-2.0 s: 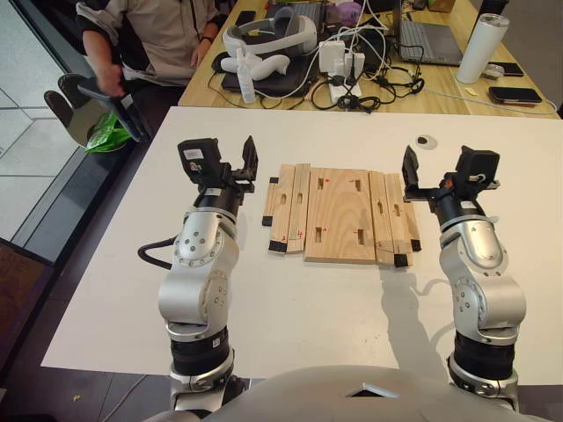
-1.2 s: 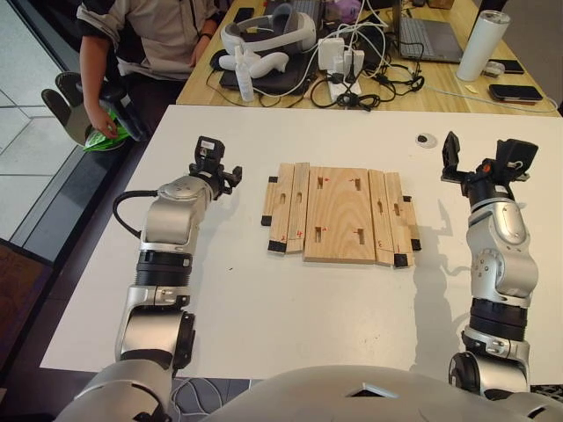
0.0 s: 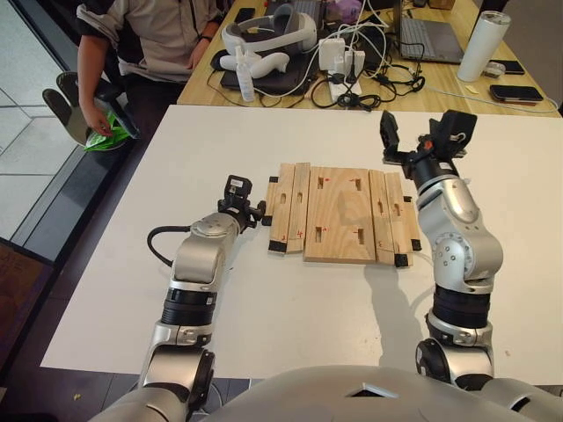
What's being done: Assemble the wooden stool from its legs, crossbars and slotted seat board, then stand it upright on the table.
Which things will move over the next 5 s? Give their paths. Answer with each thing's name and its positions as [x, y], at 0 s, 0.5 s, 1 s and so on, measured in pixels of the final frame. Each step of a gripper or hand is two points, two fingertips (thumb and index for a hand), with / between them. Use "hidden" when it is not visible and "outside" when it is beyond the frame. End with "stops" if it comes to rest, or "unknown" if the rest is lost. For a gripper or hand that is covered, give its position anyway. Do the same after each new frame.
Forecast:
slotted wooden seat board: [340, 214] [340, 214] [340, 214] [340, 214] [340, 214] [337, 213] [325, 213] stops
black-tipped wooden leg marked 1: [398, 219] [398, 219] [398, 219] [398, 219] [398, 219] [396, 219] [384, 218] stops
black-tipped wooden leg marked 2: [282, 208] [282, 208] [282, 208] [282, 208] [282, 208] [279, 208] [267, 207] stops
wooden leg marked 3: [381, 216] [381, 216] [381, 216] [381, 216] [381, 216] [378, 216] [366, 215] stops
wooden leg marked 4: [299, 207] [299, 207] [299, 207] [299, 207] [299, 207] [296, 207] [284, 207] stops
short crossbar with black ends: [270, 200] [270, 200] [270, 200] [270, 200] [270, 200] [267, 201] [255, 201] [254, 201] [251, 201] [249, 201] [236, 196]
short crossbar with black ends: [412, 223] hidden hidden hidden [412, 223] [409, 223] [397, 222] stops
left gripper: [230, 199]/[263, 201] [233, 193]/[267, 197] [226, 190]/[260, 194] [218, 187]/[253, 191] [212, 185]/[248, 188] [209, 183]/[245, 186] [208, 183]/[244, 187] [219, 195]/[250, 201] [230, 205]/[249, 210] [236, 211]/[248, 215] [223, 207]/[232, 212]
right gripper: [385, 111]/[435, 119] [353, 137]/[400, 142] [386, 157]/[433, 162] [420, 178]/[465, 182] [433, 199]/[475, 198] [416, 215]/[450, 203] [413, 184]/[449, 174] [449, 87]/[499, 99] [388, 124]/[432, 132] [352, 146]/[392, 151] [351, 148]/[391, 154]
human hand on the left: [110, 127]/[108, 136] [98, 121]/[96, 130] stops
human hand on the right: [190, 60]/[189, 69] [180, 72]/[183, 86] [181, 70]/[184, 83] stops

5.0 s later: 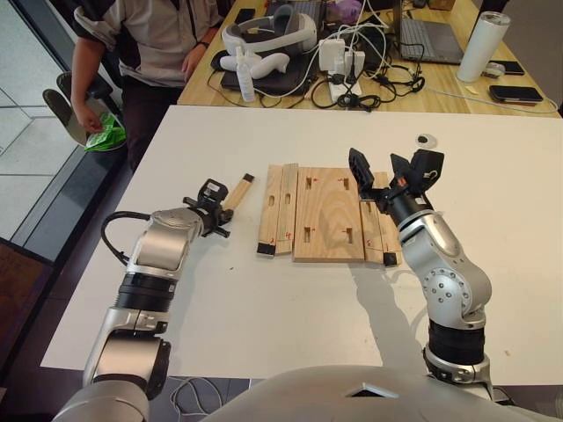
short crossbar with black ends: [236, 196] [274, 73] [322, 92] [335, 113] [334, 119] [358, 136] [383, 153] [392, 166] [391, 177] [390, 187] [393, 192]
left gripper: [223, 207]/[232, 212] [252, 91]/[266, 102] [296, 105]/[309, 122] [310, 122]/[321, 138] [303, 124]/[315, 142] [283, 131]/[298, 150] [262, 138]/[280, 159] [243, 138]/[269, 156] [225, 134]/[260, 144] [206, 130]/[252, 133] [199, 128]/[249, 127]
right gripper: [351, 148]/[391, 154] [363, 86]/[376, 89] [334, 87]/[349, 92] [329, 82]/[346, 95] [335, 87]/[349, 99] [354, 104]/[367, 108] [373, 121]/[386, 117] [382, 137]/[394, 131] [385, 153]/[396, 149] [387, 169]/[398, 167] [390, 176]/[401, 175]

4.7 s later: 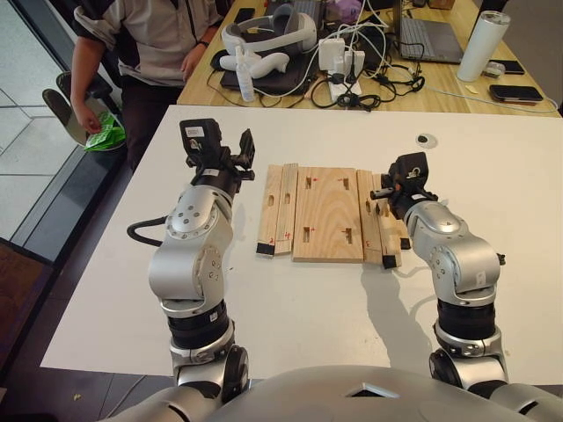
slotted wooden seat board: [328, 214] [328, 214] [328, 214] [326, 214] [320, 214] stops
black-tipped wooden leg marked 2: [270, 210] [270, 210] [270, 210] [268, 210] [262, 211] stops
wooden leg marked 4: [287, 207] [287, 207] [287, 207] [284, 208] [279, 208] stops
left gripper: [199, 128]/[249, 128] [199, 127]/[249, 127] [199, 126]/[249, 125] [199, 124]/[249, 123] [196, 119]/[247, 119] [191, 110]/[242, 110] [197, 112]/[248, 111] [200, 139]/[250, 138] [201, 143]/[252, 141] [203, 139]/[254, 137] [206, 137]/[258, 135]
right gripper: [388, 175]/[398, 174] [392, 177]/[402, 176] [395, 178]/[406, 177] [394, 179]/[405, 178] [388, 177]/[398, 176] [385, 176]/[396, 175] [386, 174]/[397, 174] [389, 101]/[417, 99] [395, 74]/[425, 74] [401, 64]/[429, 66] [392, 96]/[418, 98]

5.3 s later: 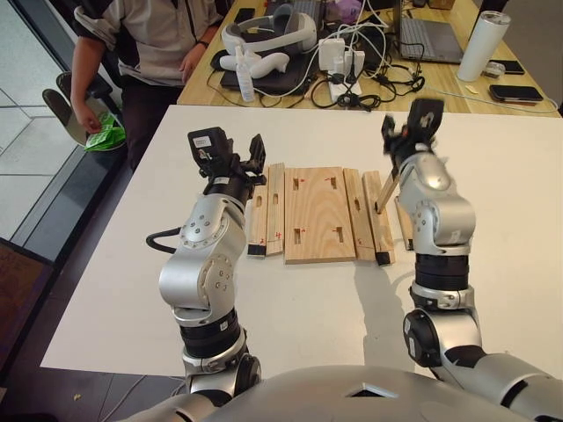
short crossbar with black ends: [388, 189] [383, 189] [382, 189] [382, 189] [372, 190] [357, 193] [355, 196] [351, 200] [346, 203] [344, 206] [345, 197]
left gripper: [208, 135]/[259, 134] [211, 133]/[262, 131] [211, 133]/[262, 131] [208, 131]/[259, 130] [208, 130]/[259, 129] [208, 130]/[259, 128] [208, 128]/[259, 126] [210, 124]/[261, 123] [212, 119]/[263, 119] [215, 117]/[266, 117] [218, 116]/[268, 115]
right gripper: [387, 115]/[412, 117] [386, 41]/[415, 44] [378, 107]/[402, 109] [414, 135]/[436, 141] [379, 158]/[399, 162] [356, 148]/[376, 150] [377, 125]/[398, 129] [371, 138]/[389, 140] [364, 151]/[380, 152] [361, 166]/[375, 166] [366, 172]/[379, 171]

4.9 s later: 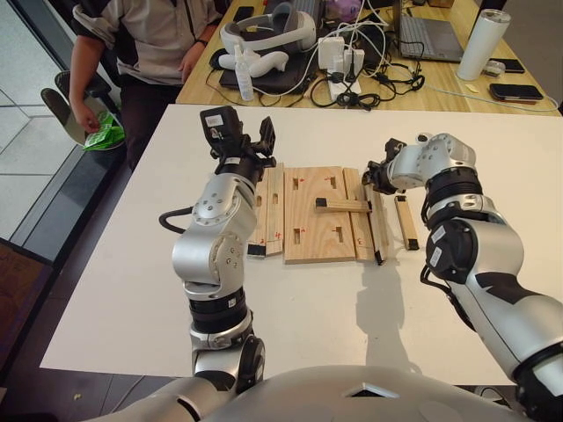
black-tipped wooden leg marked 1: [376, 215] [382, 173] [387, 130] [362, 67] [347, 73] [340, 80] [340, 77] [348, 74] [370, 70] [394, 139] [401, 189]
short crossbar with black ends: [344, 206] [349, 161] [354, 116] [336, 33] [315, 38] [304, 48] [306, 43] [314, 41] [333, 36] [355, 121] [363, 177]
left gripper: [218, 116]/[268, 116] [217, 113]/[268, 113] [216, 111]/[267, 110] [212, 113]/[261, 112] [257, 94]/[308, 97] [296, 96]/[339, 106] [308, 114]/[343, 130] [302, 122]/[334, 139] [296, 125]/[327, 142] [252, 133]/[287, 144] [223, 138]/[266, 141]
right gripper: [363, 180]/[376, 179] [377, 138]/[390, 136] [390, 95]/[403, 94] [385, 12]/[406, 19] [365, 11]/[386, 21] [355, 16]/[377, 26] [357, 11]/[379, 22] [368, 12]/[391, 23] [393, 24]/[416, 34] [411, 108]/[428, 115] [414, 164]/[430, 167]

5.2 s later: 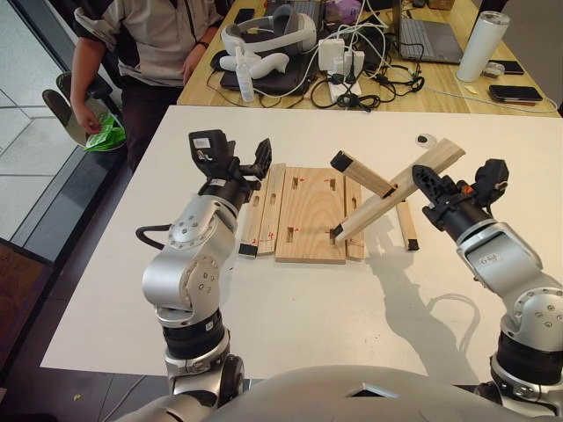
slotted wooden seat board: [312, 214] [314, 214] [321, 215] [326, 217] [329, 219] [333, 222] [338, 214] [338, 214] [338, 212] [337, 208] [337, 205]
black-tipped wooden leg marked 1: [398, 191] [393, 196] [404, 189] [407, 190] [407, 194] [407, 198] [411, 189] [414, 191] [413, 190] [411, 188] [408, 186]
wooden leg marked 3: [355, 212] [355, 213] [362, 211] [365, 210] [368, 209] [370, 208] [376, 204] [376, 204] [377, 204] stops
short crossbar with black ends: [362, 175] [354, 190] [365, 190] [366, 198] [364, 208] [362, 218] [365, 208] [366, 209] [364, 208] [359, 204] [355, 200]
left gripper: [222, 138]/[268, 138] [212, 133]/[260, 132] [209, 130]/[257, 128] [207, 128]/[256, 126] [205, 127]/[254, 124] [203, 126]/[252, 122] [204, 126]/[254, 122] [204, 123]/[254, 120] [205, 133]/[254, 131] [213, 166]/[256, 168] [220, 199]/[257, 206]
right gripper: [413, 165]/[429, 169] [403, 172]/[421, 175] [412, 167]/[432, 172] [413, 172]/[434, 175] [410, 180]/[433, 180] [407, 188]/[431, 185] [409, 174]/[439, 174] [423, 105]/[458, 105] [444, 26]/[474, 25] [437, 71]/[464, 72] [430, 115]/[453, 119]
human hand on the left: [100, 125]/[97, 134] [100, 126]/[97, 134] [102, 126]/[98, 135] [102, 124]/[98, 133] [101, 121]/[98, 130] [100, 119]/[98, 127] [102, 115]/[100, 124] [103, 113]/[100, 121] [101, 112]/[99, 121] [99, 116]/[96, 125] [96, 120]/[94, 129]

